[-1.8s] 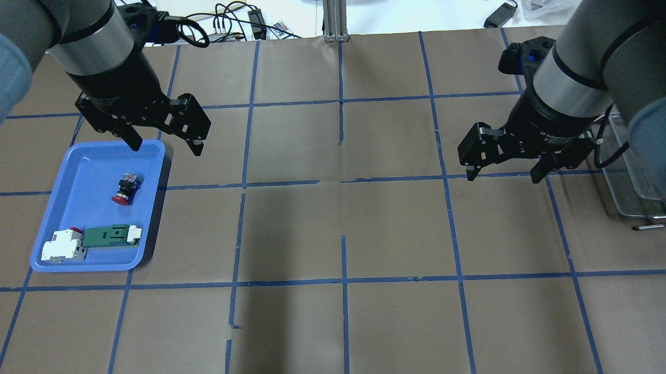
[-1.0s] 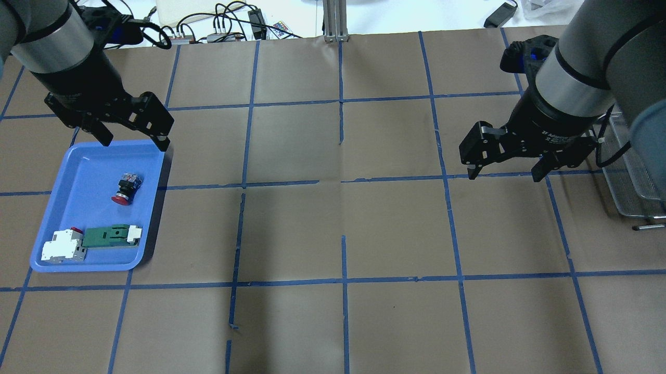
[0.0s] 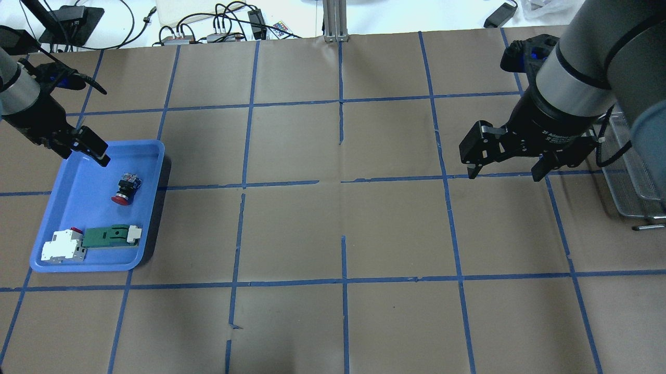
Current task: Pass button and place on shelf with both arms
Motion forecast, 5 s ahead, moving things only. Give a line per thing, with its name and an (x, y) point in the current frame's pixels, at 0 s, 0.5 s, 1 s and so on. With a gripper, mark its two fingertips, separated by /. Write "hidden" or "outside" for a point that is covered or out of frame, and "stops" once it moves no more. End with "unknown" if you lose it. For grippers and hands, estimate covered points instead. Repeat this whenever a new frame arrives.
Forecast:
red-capped black push button: (126, 188) (126, 188) (126, 188) (125, 186) (124, 182) (161, 169) (226, 150) (290, 130) (337, 132) (373, 138) (369, 142)
robot's left gripper: (68, 155)/(105, 162) (79, 177)/(111, 184) (98, 194)/(127, 201) (105, 200)/(130, 205) (111, 198)/(123, 203) (115, 174)/(124, 183) (167, 143)/(171, 155) (264, 131)/(265, 146) (330, 131)/(330, 149) (351, 140)/(353, 158) (339, 145)/(342, 164)
robot's right gripper: (473, 173)/(532, 176) (473, 173)/(532, 176) (473, 175)/(532, 178) (469, 174)/(528, 178) (468, 171)/(527, 179) (468, 153)/(526, 167) (471, 124)/(523, 152) (478, 110)/(523, 148) (487, 103)/(515, 151) (494, 79)/(510, 130) (485, 77)/(497, 127)

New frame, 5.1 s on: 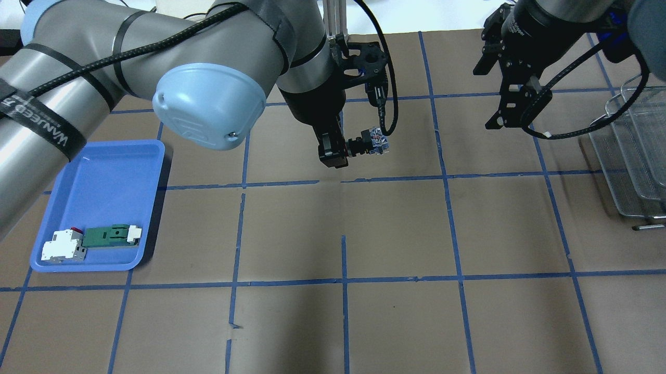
robot's right gripper: (481, 77)/(492, 126) (464, 81)/(475, 129) (452, 87)/(463, 134) (428, 89)/(435, 136) (405, 98)/(410, 144) (402, 112)/(407, 158) (398, 125)/(404, 171) (396, 126)/(402, 172) (397, 121)/(402, 167) (395, 122)/(399, 166) (390, 121)/(395, 166)

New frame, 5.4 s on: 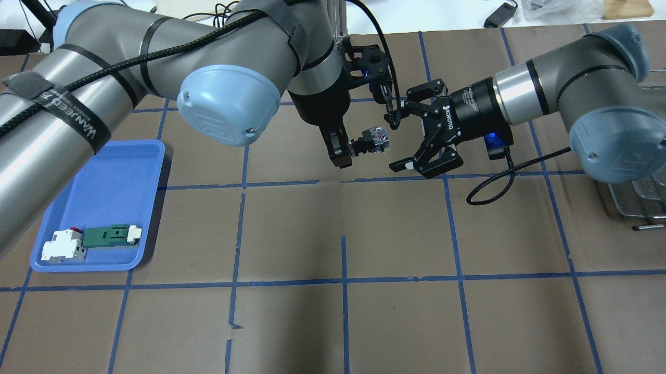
red-capped black push button: (367, 143) (367, 144) (367, 145) (367, 145) (367, 145) (368, 145) (370, 140) (401, 132) (458, 128) (541, 140) (618, 116)
robot's left gripper: (340, 148)/(345, 165) (340, 149)/(345, 166) (340, 149)/(344, 166) (341, 148)/(344, 166) (341, 148)/(344, 166) (342, 148)/(344, 166) (339, 133)/(345, 172) (336, 129)/(343, 170) (296, 116)/(307, 158) (199, 81)/(232, 111) (113, 74)/(159, 85)
robot's right gripper: (387, 122)/(391, 166) (382, 123)/(387, 167) (378, 125)/(383, 169) (377, 126)/(381, 167) (372, 136)/(375, 158) (372, 136)/(374, 156) (374, 134)/(376, 153) (401, 114)/(402, 133) (461, 121)/(468, 139) (536, 127)/(552, 142) (616, 101)/(641, 110)

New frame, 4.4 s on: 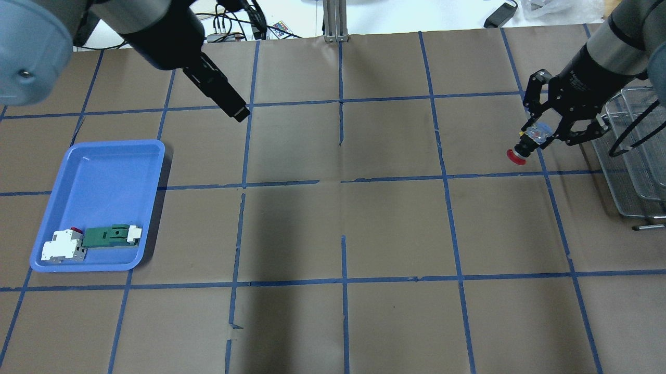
red-capped black push button: (530, 143) (607, 119) hidden hidden hidden hidden hidden hidden hidden hidden hidden
robot's left gripper: (214, 85)/(244, 117) (121, 73)/(165, 87) (78, 88)/(135, 87) (109, 102)/(168, 92) (118, 99)/(176, 94) (119, 101)/(178, 97) (123, 104)/(181, 99) stops
robot's right gripper: (525, 130)/(540, 145) (605, 104)/(629, 114) outside outside outside outside outside (624, 105)/outside (502, 124)/(555, 122) (479, 155)/(533, 149) (476, 174)/(532, 167)

